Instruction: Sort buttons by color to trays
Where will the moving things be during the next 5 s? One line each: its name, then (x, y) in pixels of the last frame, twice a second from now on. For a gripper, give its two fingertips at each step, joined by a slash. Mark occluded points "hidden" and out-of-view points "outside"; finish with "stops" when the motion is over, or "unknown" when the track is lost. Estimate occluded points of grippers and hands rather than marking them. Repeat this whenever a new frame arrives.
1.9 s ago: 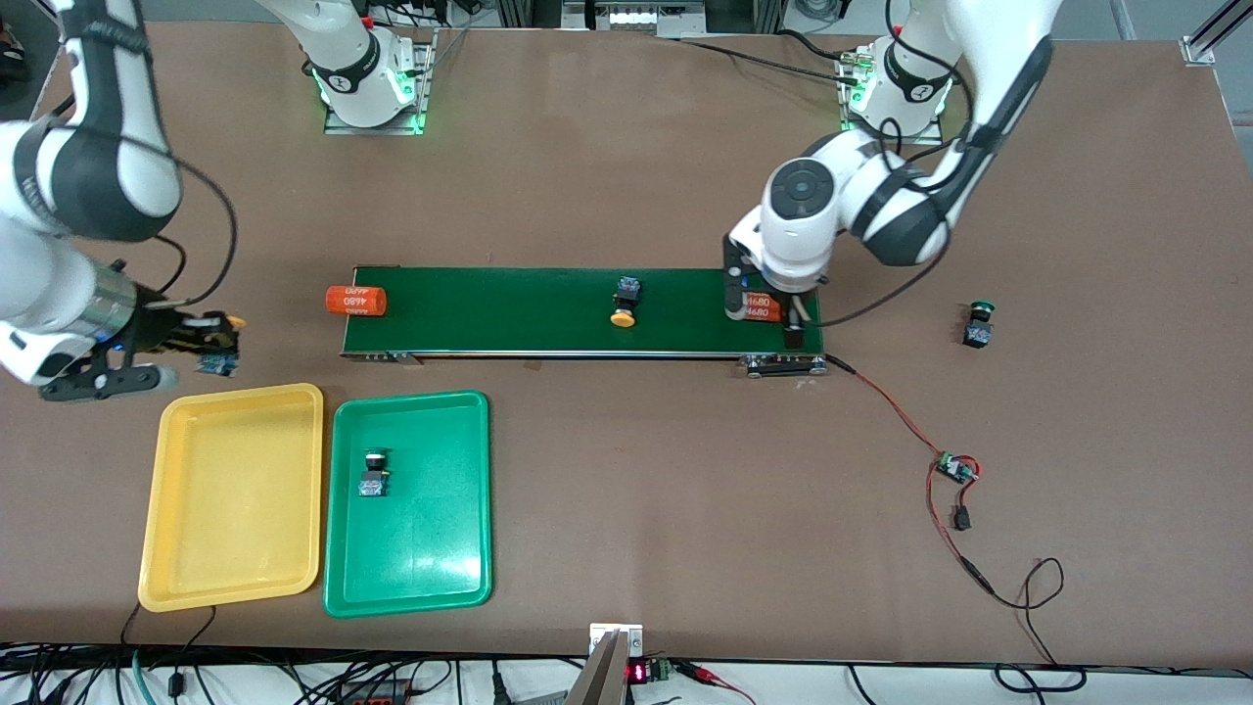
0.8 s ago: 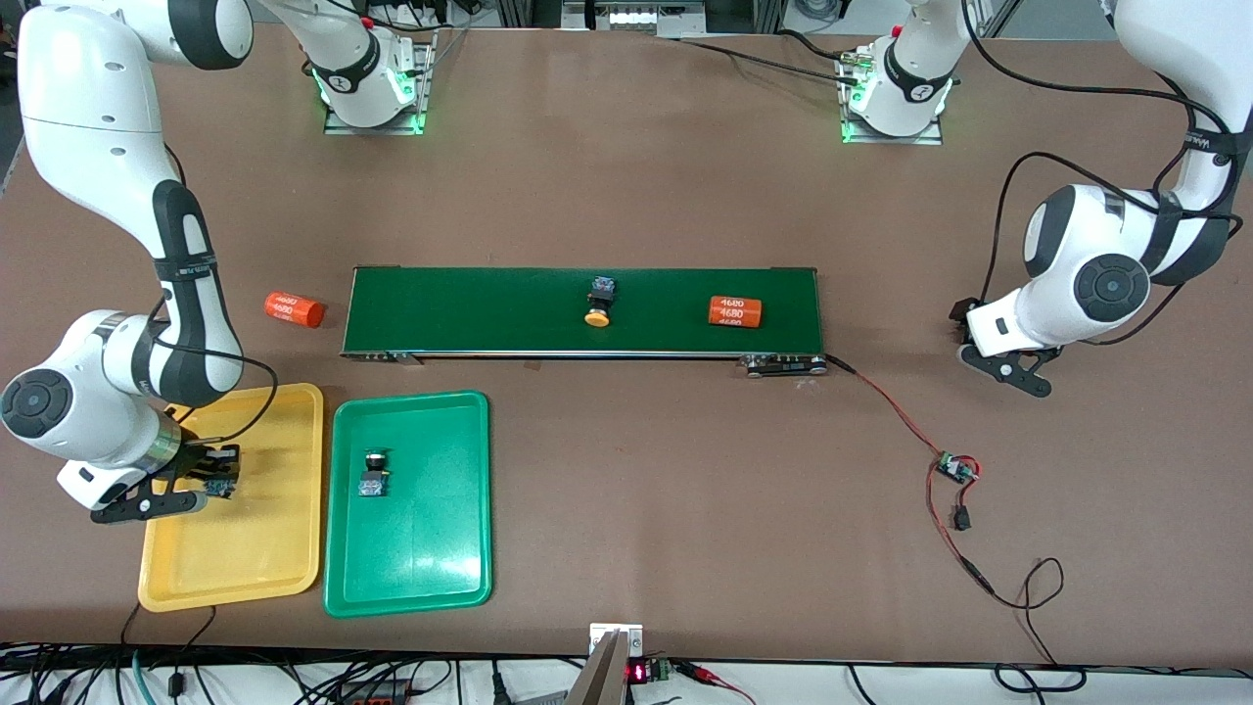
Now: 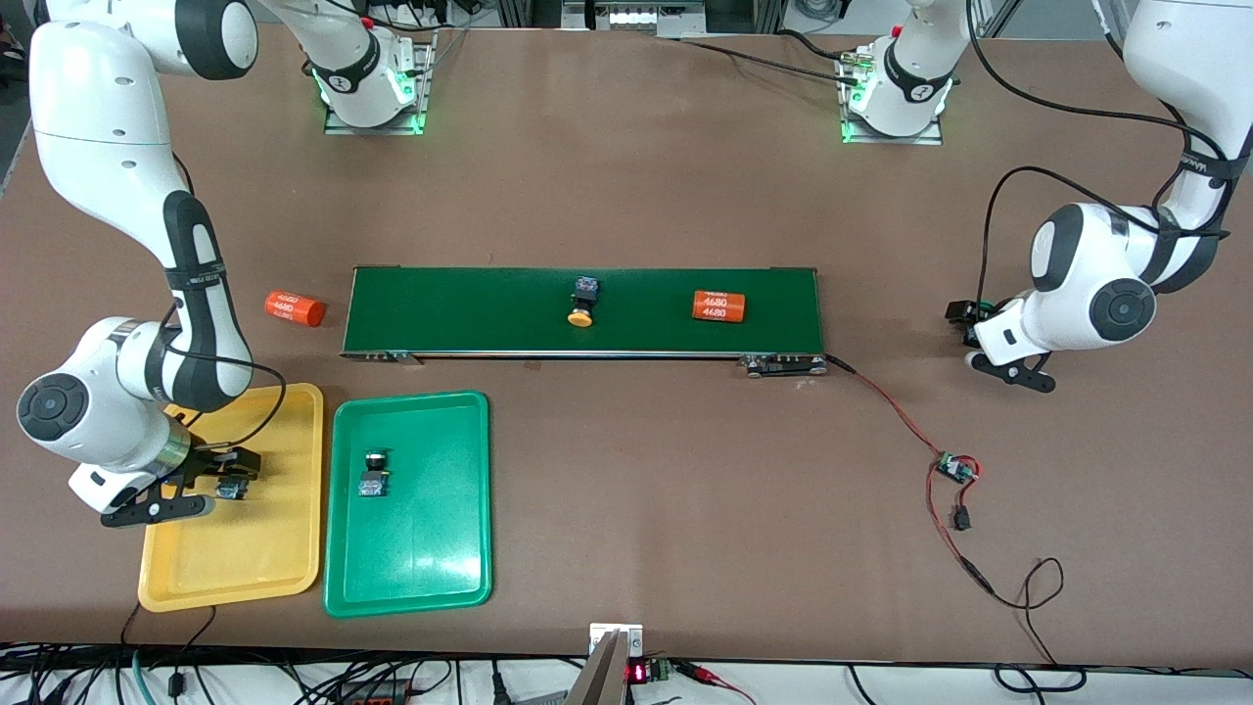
yellow push button: (582, 302) (570, 302) (558, 302) (547, 302) (536, 302) (524, 302) (513, 302) (502, 302) (490, 302) (470, 309) (373, 353)
green push button: (977, 323) (977, 323) (977, 323) (976, 324) (971, 326) (910, 321) hidden hidden hidden (750, 300) (739, 300)
orange cylinder: (718, 305) (705, 305) (693, 305) (683, 305) (671, 305) (659, 305) (648, 305) (637, 305) (625, 305) (615, 305) (604, 305)
robot's left gripper: (953, 319)/(1002, 335) (946, 318)/(993, 333) (943, 315)/(988, 330) (946, 314)/(983, 327) (958, 320)/(977, 326) (888, 321)/(907, 332) (805, 298)/(826, 306) (769, 299)/(790, 306) (746, 297)/(773, 307) (796, 349)/(852, 362) (963, 355)/(1028, 352)
robot's right gripper: (194, 482)/(251, 474) (216, 444)/(272, 437) (262, 361)/(318, 356) (321, 332)/(375, 328) (395, 319)/(449, 321) (434, 310)/(486, 319) (446, 307)/(498, 314) (457, 303)/(509, 308) (462, 303)/(510, 308) (469, 307)/(487, 309) (380, 348)/(402, 347)

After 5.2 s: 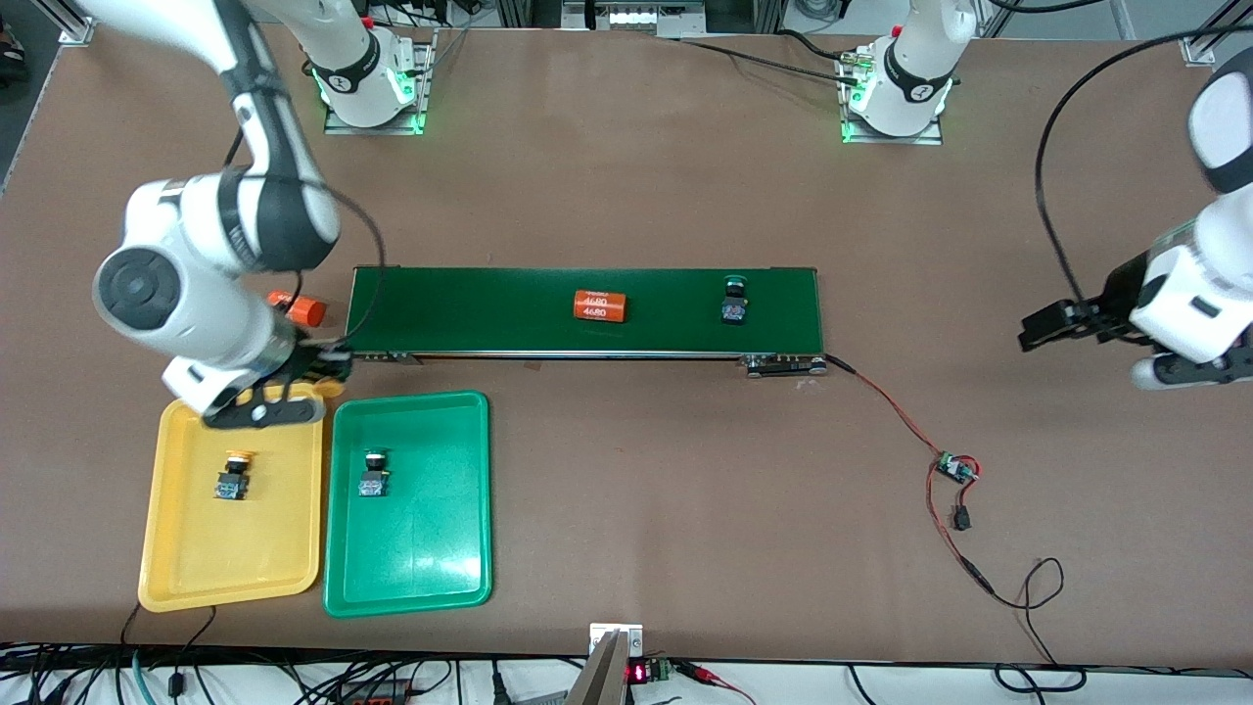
yellow push button: (331, 372) (256, 444) (277, 464) stops
green push button: (734, 300) (723, 300) (711, 300) (699, 300) (688, 300) (677, 300) (666, 300) (655, 300) (645, 300) (632, 300) (621, 300)
orange cylinder: (599, 305) (588, 305) (576, 305) (563, 305) (553, 305) (542, 305) (531, 305) (520, 305) (510, 305) (498, 305) (486, 305)
robot's left gripper: (1021, 344)/(1091, 337) (1052, 310)/(1127, 306) (1066, 308)/(1142, 304) (1079, 293)/(1157, 291) (1068, 289)/(1145, 288) (1064, 275)/(1140, 274) stops
robot's right gripper: (318, 378)/(340, 377) (245, 455)/(266, 452) (265, 474)/(286, 471) (265, 474)/(292, 470) (247, 478)/(303, 469) (256, 437)/(313, 428) (280, 353)/(336, 348) (373, 317)/(430, 317) (459, 310)/(514, 315) (480, 309)/(532, 319) (488, 306)/(540, 318)

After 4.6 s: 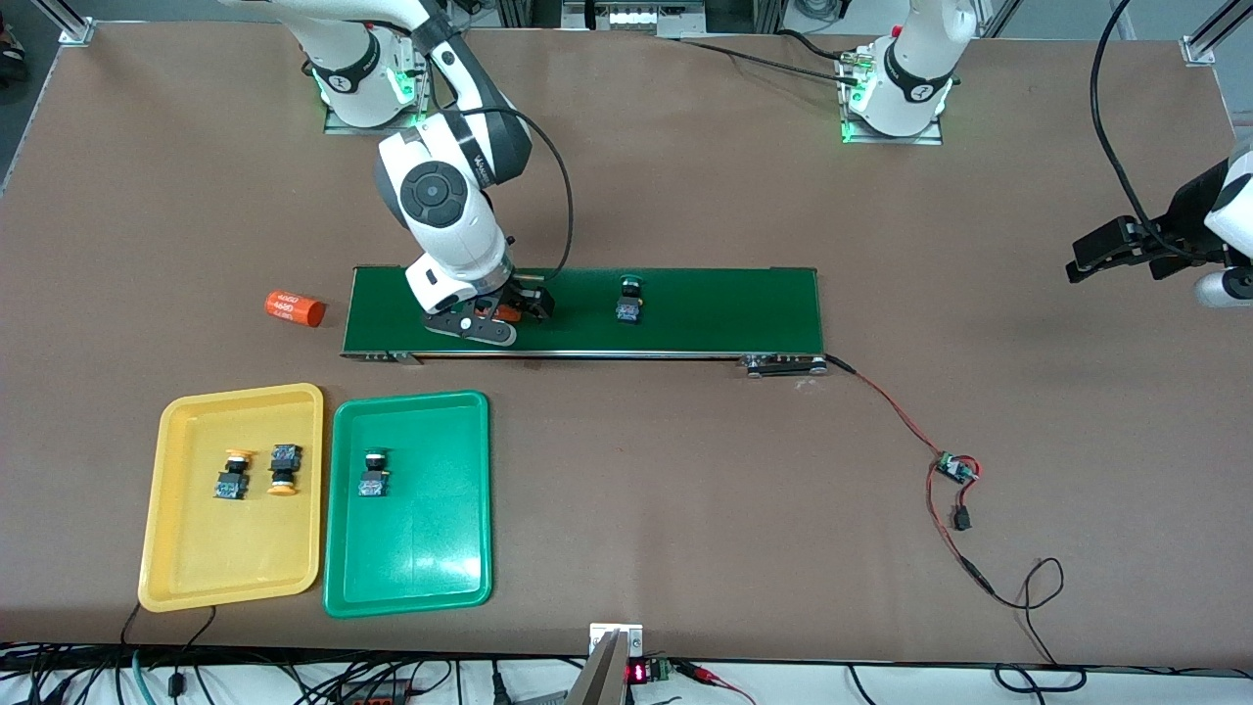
green push button: (629, 300) (618, 300) (607, 300) (595, 300) (584, 300) (574, 300) (568, 300) (548, 307) (478, 344) (425, 408) (395, 445)
orange cylinder: (495, 305) (483, 305) (470, 304) (459, 304) (448, 304) (437, 304) (426, 304) (416, 298) hidden hidden (388, 294)
robot's right gripper: (483, 308)/(536, 319) (490, 304)/(542, 317) (505, 297)/(557, 307) (523, 286)/(576, 292) (529, 289)/(581, 294) (530, 292)/(581, 297) (531, 306)/(580, 311) (526, 323)/(549, 325) (466, 354)/(491, 355) (405, 424)/(430, 423) (375, 462)/(399, 461)

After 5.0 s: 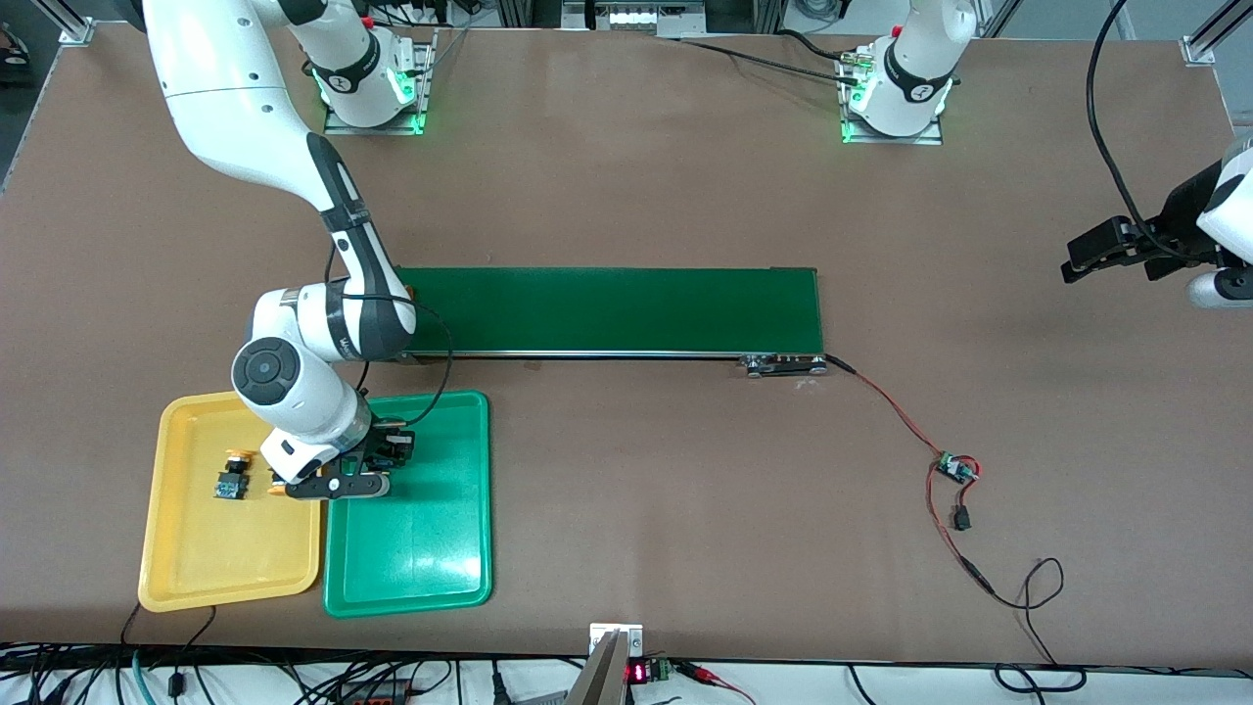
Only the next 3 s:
orange cylinder: (388, 294) (369, 294) (358, 294) hidden hidden hidden (337, 276)
robot's right gripper: (375, 462)/(399, 461) (386, 467)/(410, 466) (375, 470)/(419, 468) (347, 471)/(402, 471) (234, 415)/(298, 410) (101, 307)/(173, 305) (86, 232)/(158, 232)

